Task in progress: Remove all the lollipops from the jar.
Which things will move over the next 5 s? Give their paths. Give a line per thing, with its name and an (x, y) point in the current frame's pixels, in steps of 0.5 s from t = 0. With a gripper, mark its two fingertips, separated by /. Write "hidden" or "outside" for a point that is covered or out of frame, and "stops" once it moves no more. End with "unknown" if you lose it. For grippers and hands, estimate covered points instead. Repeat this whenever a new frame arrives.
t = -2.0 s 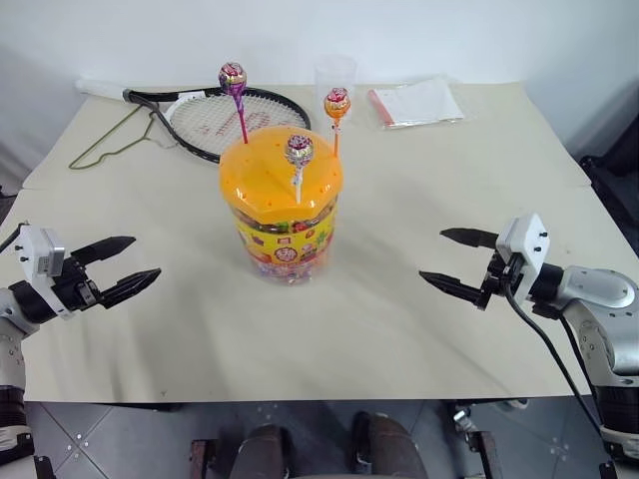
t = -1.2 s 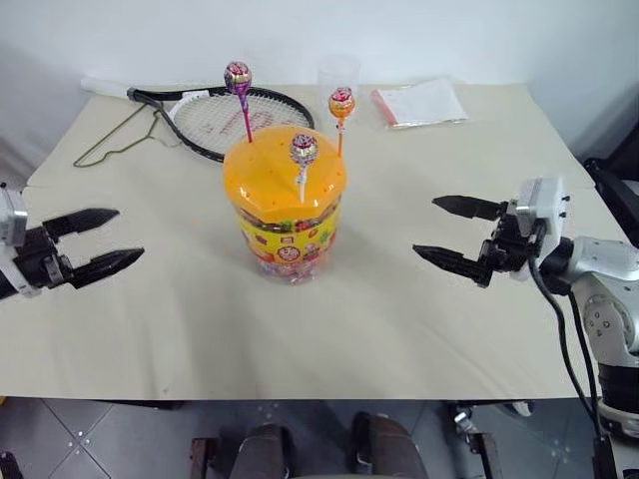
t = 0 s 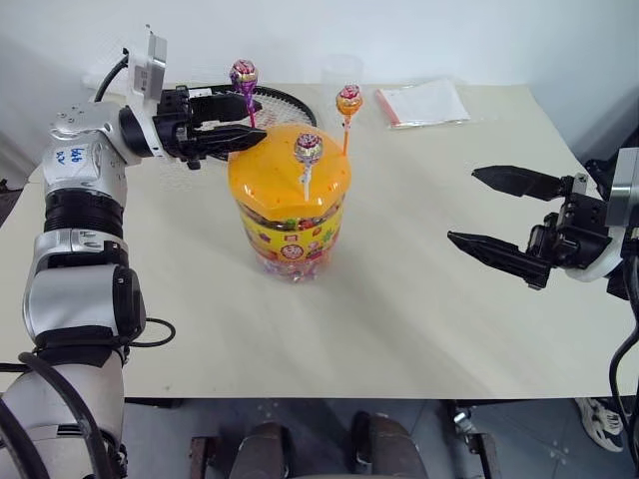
purple lollipop: (247, 96) (242, 43) (156, 27) (111, 217) (113, 271) (113, 271) (113, 271) (113, 271) (102, 280) stops
orange lollipop: (339, 119) (339, 119) (339, 119) (339, 119) (339, 119) (339, 119) (339, 119) (339, 119) (326, 118) (324, 116) (330, 69)
lollipop with white stick: (302, 166) (285, 159) (285, 159) (285, 159) (285, 159) (285, 159) (285, 159) (285, 159) (279, 159) stops
left gripper: (262, 106)/(268, 134) (260, 67)/(263, 74) (168, 51)/(173, 56) (121, 231)/(123, 233) (112, 268)/(123, 274) (82, 206)/(121, 230) (120, 184)/(140, 225) (157, 161)/(160, 220) (155, 157)/(157, 222) (154, 155)/(160, 220) (142, 150)/(152, 211)
right gripper: (471, 173)/(447, 234) (474, 159)/(445, 223) (460, 158)/(441, 225) (438, 168)/(429, 233) (432, 174)/(424, 236) (432, 167)/(423, 231) (394, 151)/(384, 218) (356, 136)/(345, 204) (341, 132)/(330, 179) (321, 120)/(316, 137) (318, 61)/(313, 68)

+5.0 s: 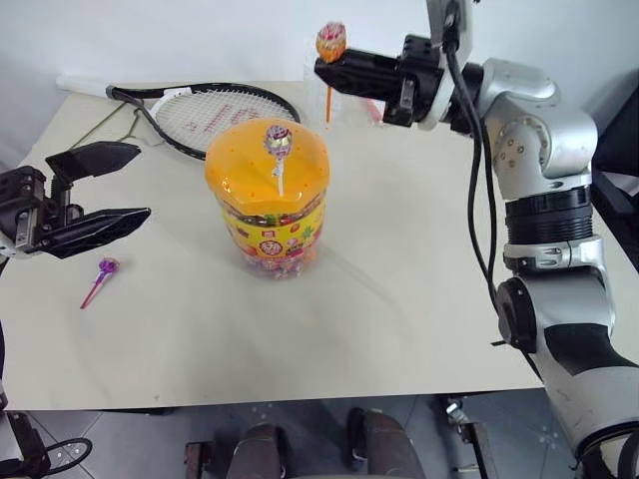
orange lollipop: (330, 69) (405, 113) (447, 231) (449, 249) stops
lollipop with white stick: (279, 159) (279, 159) (279, 159) (279, 159) (279, 159) (279, 159) (280, 163) (282, 158) (365, 78) (526, 198) (535, 249)
left gripper: (142, 150)/(152, 211) (121, 177)/(131, 232) (111, 188)/(122, 240) (111, 183)/(123, 235) (113, 170)/(123, 222) (117, 168)/(129, 219) (110, 171)/(125, 223) (108, 168)/(123, 222) (115, 166)/(120, 225) (139, 174)/(139, 234) (153, 179)/(156, 232)
right gripper: (318, 61)/(313, 68) (396, 104)/(391, 110) (448, 221)/(436, 231) (466, 233)/(436, 254) (428, 169)/(407, 217) (317, 169)/(317, 235) (255, 165)/(260, 214) (248, 160)/(249, 170) (333, 74)/(331, 83) (506, 197)/(502, 201) (524, 239)/(516, 244)

